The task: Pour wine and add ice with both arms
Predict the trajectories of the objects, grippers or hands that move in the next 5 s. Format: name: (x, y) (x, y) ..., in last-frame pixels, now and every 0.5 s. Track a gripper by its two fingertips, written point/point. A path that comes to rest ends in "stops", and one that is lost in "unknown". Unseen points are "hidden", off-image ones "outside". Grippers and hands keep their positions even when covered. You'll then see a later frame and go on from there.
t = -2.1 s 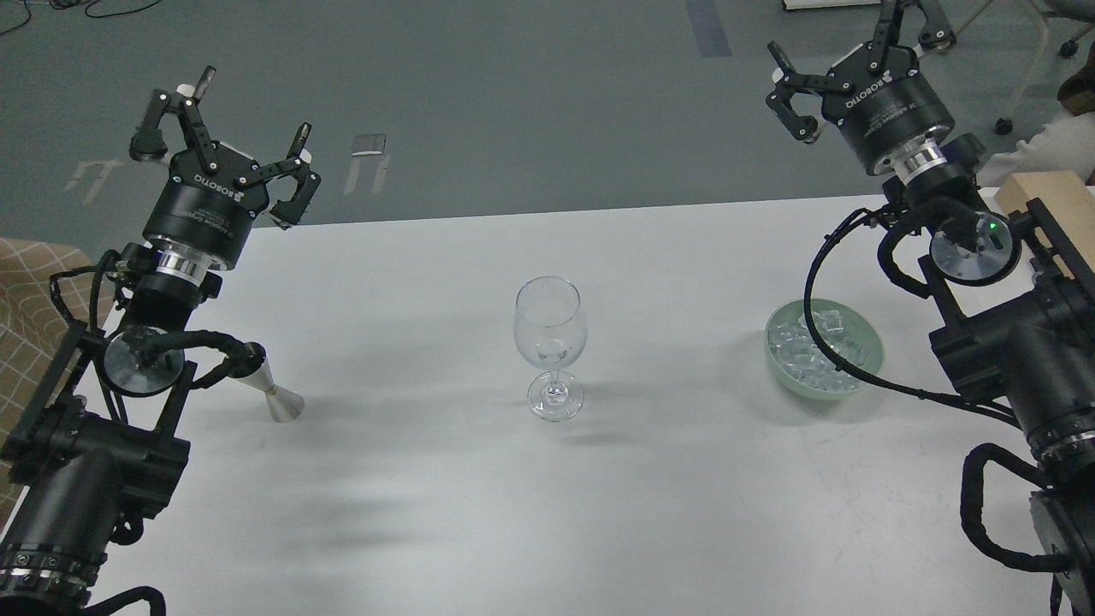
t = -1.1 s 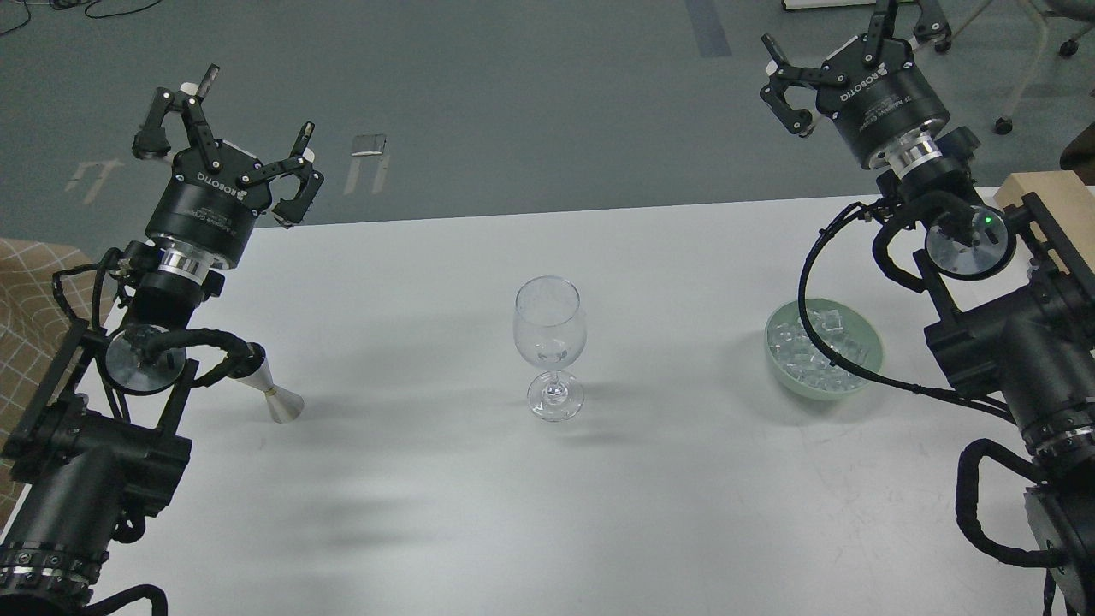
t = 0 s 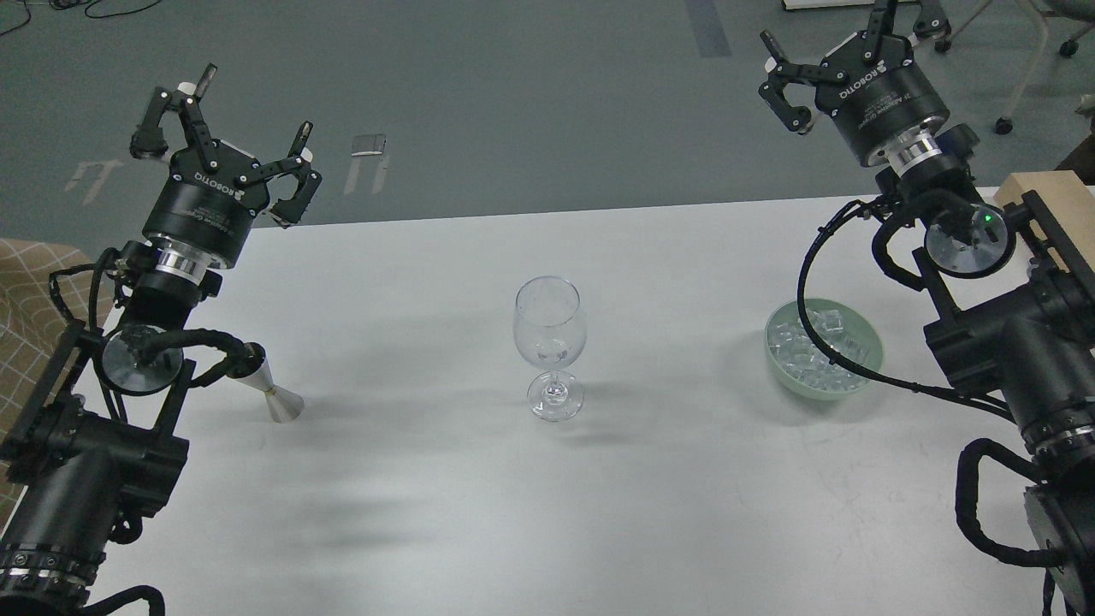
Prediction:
robot's left gripper: (206, 67)/(296, 119) (201, 67)/(291, 120) (197, 67)/(288, 119) (179, 36)/(272, 100) (129, 77)/(227, 145) (61, 124)/(169, 182) (29, 201)/(140, 231) (52, 295)/(157, 311) (69, 370)/(172, 381) (129, 413)/(222, 419) (172, 416)/(257, 417)
robot's right gripper: outside/(770, 31) outside/(768, 29) outside/(760, 34) outside/(760, 33) outside/(759, 37) outside/(754, 41) outside/(754, 48) stops

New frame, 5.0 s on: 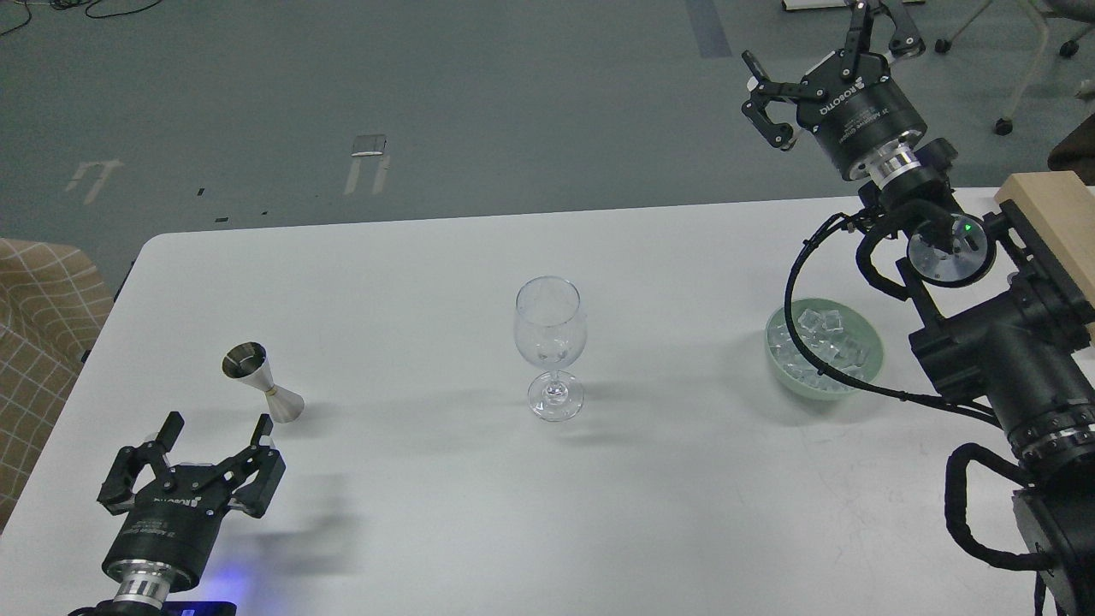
robot's left gripper: (174, 416)/(258, 417) (205, 411)/(283, 410) (224, 404)/(299, 403) (224, 400)/(299, 399) (226, 397)/(300, 396) (234, 389)/(306, 387) (231, 378)/(302, 375) (233, 364)/(297, 362) (238, 359)/(290, 357) (242, 353)/(282, 351) (245, 352)/(277, 350)

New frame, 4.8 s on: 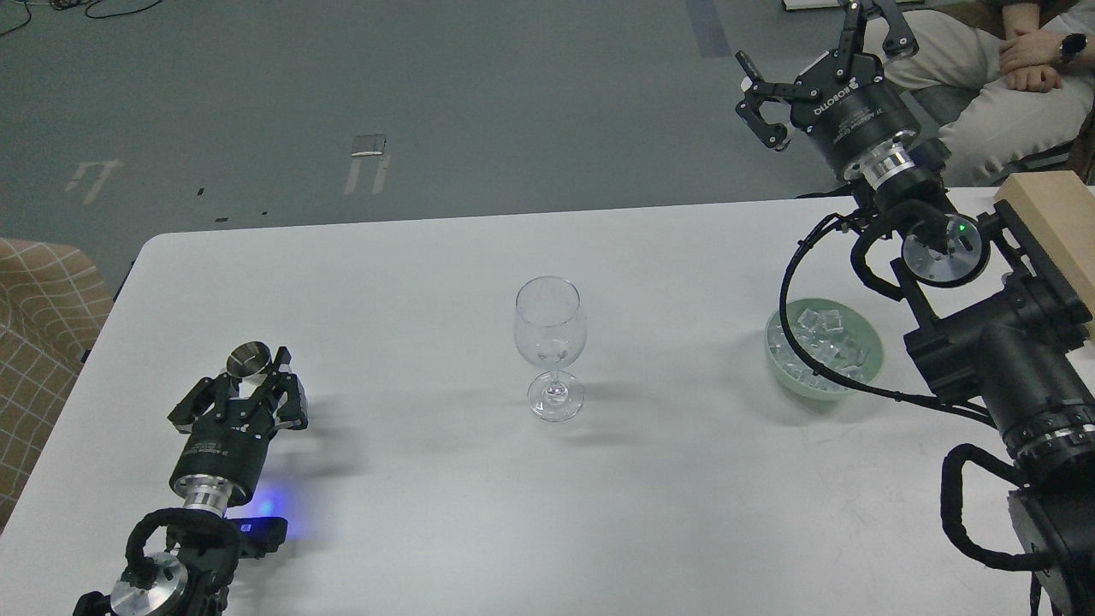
steel jigger: (267, 382) (260, 371) (252, 356) (237, 337) (223, 318) (224, 299) (264, 290) (298, 282) (328, 281) (355, 262) (382, 252)
robot's left gripper: (244, 352)/(279, 350) (247, 350)/(271, 349) (253, 345)/(263, 344) (241, 326)/(248, 326) (227, 309)/(229, 309) (235, 282)/(236, 282) (279, 273)/(279, 273) (311, 266)/(311, 266) (344, 264)/(344, 264) (372, 243)/(372, 243) (399, 233)/(399, 233)

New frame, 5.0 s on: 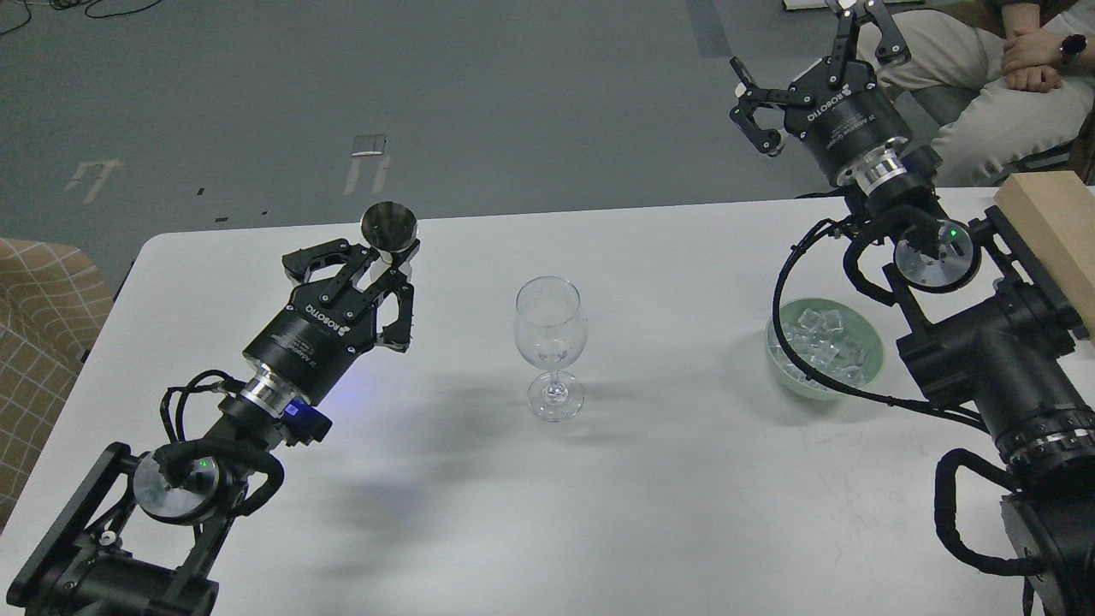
steel jigger: (385, 252) (409, 243) (433, 235) (438, 227) (449, 224) (449, 213) (453, 212) (465, 214) (469, 212) (476, 205) (489, 204)
robot's left gripper: (404, 233)/(404, 234) (415, 219)/(415, 219) (454, 215)/(454, 216) (457, 207)/(457, 207) (473, 205)/(474, 205) (473, 194)/(473, 195) (476, 197)/(476, 197) (486, 192)/(487, 192) (494, 194)/(494, 194) (501, 186)/(502, 187) (515, 187)/(515, 188)

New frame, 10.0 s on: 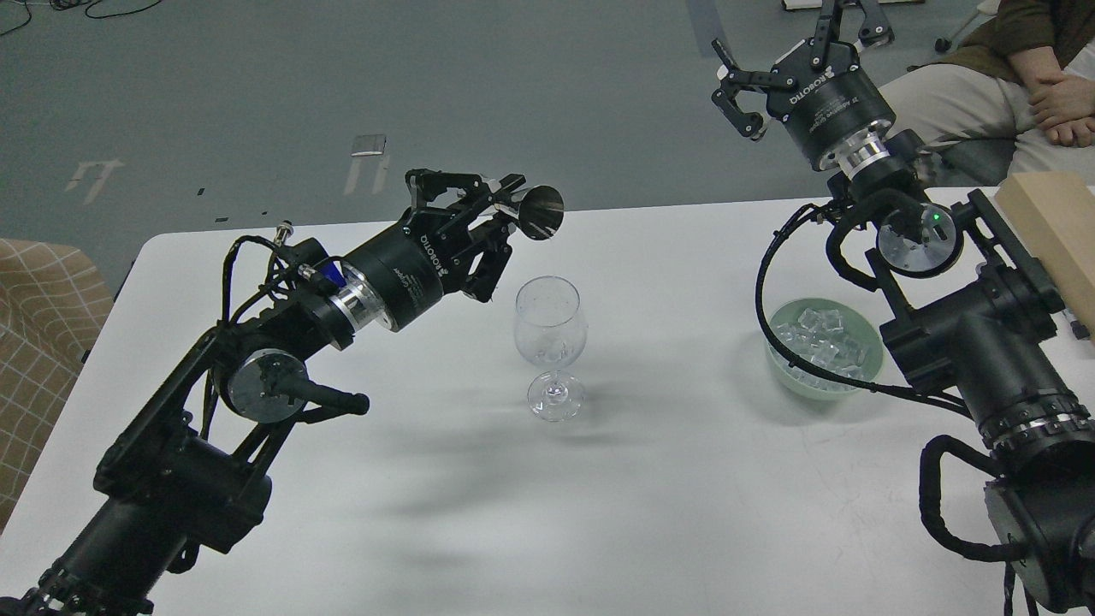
steel jigger: (500, 197) (501, 192) (498, 187) (498, 177) (498, 169) (500, 162) (503, 158) stops
robot's left gripper: (522, 186)/(522, 187) (523, 181)/(523, 181) (518, 174)/(518, 174) (513, 162)/(513, 162) (508, 153)/(508, 153) (509, 143)/(509, 143) (513, 138)/(513, 138) stops

